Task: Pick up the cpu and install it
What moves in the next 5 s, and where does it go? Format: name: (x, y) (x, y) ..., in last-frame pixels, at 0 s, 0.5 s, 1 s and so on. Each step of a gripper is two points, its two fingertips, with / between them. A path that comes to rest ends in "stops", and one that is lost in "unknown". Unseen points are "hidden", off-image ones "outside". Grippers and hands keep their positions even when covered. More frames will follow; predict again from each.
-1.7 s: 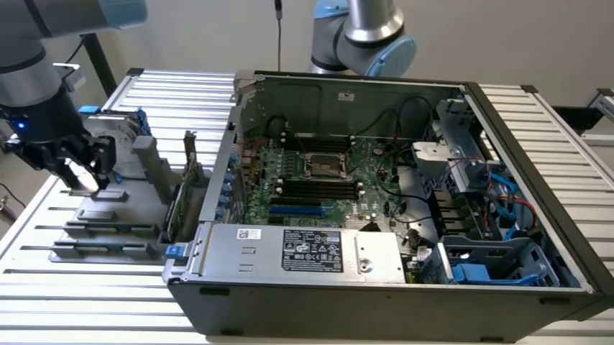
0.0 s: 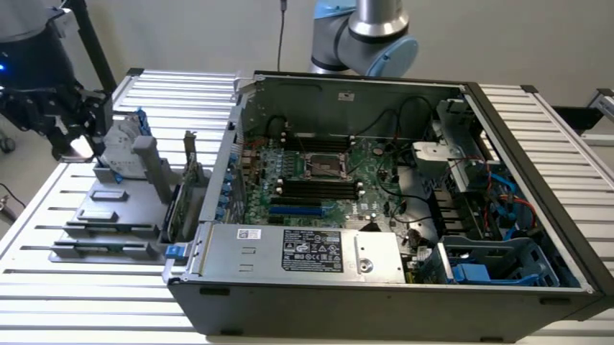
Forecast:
square silver CPU: (81, 149) (89, 138) (97, 126) (109, 119) (123, 114) (141, 114) (158, 114) (176, 114) (193, 113) (211, 113) (229, 113)
gripper: (99, 153)/(67, 151) (108, 142)/(75, 140) (117, 129)/(83, 127) (129, 120)/(94, 118) (144, 117)/(109, 114) (162, 117)/(126, 114) (179, 117)/(144, 114) (196, 117)/(161, 114) (213, 116)/(178, 113) (230, 116)/(195, 114) (247, 116)/(213, 113)

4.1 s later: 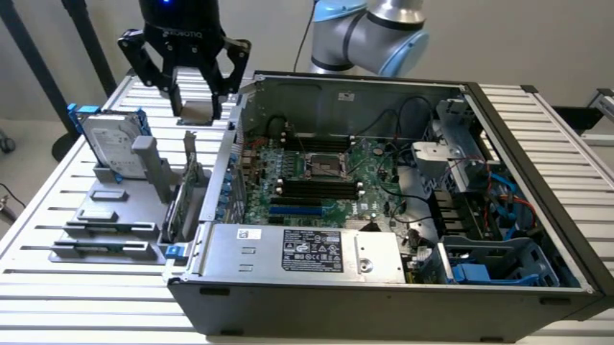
square silver CPU: (197, 113) (215, 113) (232, 113) (250, 112) (268, 113) (285, 115) (301, 116) (315, 117) (325, 117) stops
gripper: (216, 116)/(181, 113) (233, 116)/(199, 114) (251, 116)/(217, 113) (268, 116)/(235, 113) (285, 117)/(252, 114) (300, 119)/(269, 117) (315, 120)/(285, 118) (329, 120)/(301, 118) (340, 120)/(312, 118) stops

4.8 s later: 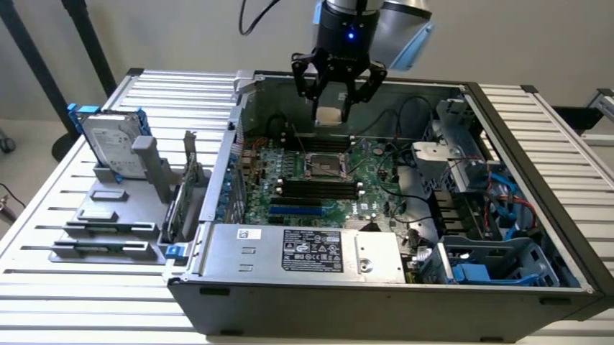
square silver CPU: (329, 117) (328, 120) (329, 124) (330, 127) (330, 127) (330, 127) (330, 127) (329, 128) stops
gripper: (341, 119)/(315, 117) (340, 123)/(314, 121) (341, 127)/(315, 125) (342, 129)/(317, 127) (342, 129)/(317, 127) (342, 129)/(317, 127) (342, 129)/(317, 127) (342, 131)/(316, 128) (342, 133)/(317, 128) stops

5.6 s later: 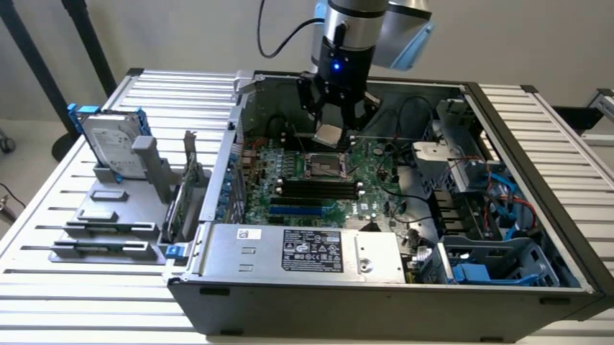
square silver CPU: (328, 135) (328, 137) (328, 139) (327, 141) (327, 143) (327, 144) (328, 147) (328, 149) stops
gripper: (340, 141)/(317, 132) (340, 143)/(318, 133) (339, 146)/(319, 134) (339, 148)/(320, 136) (338, 151)/(320, 137) (337, 153)/(321, 139) (337, 155)/(323, 140) (336, 157)/(324, 142) stops

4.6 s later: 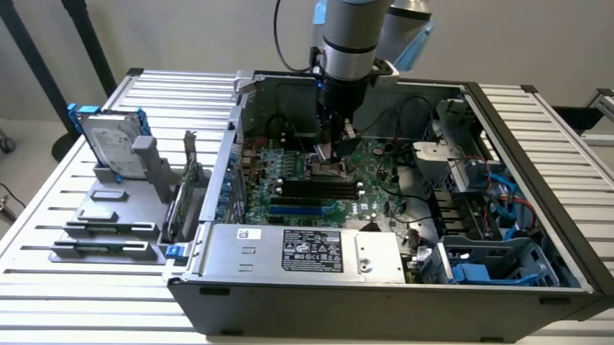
gripper: (334, 161)/(326, 144) (333, 161)/(327, 144) (333, 163)/(328, 146) (332, 165)/(329, 147) (329, 165)/(328, 148) (325, 165)/(324, 148) (326, 166)/(325, 149) (326, 168)/(325, 151) stops

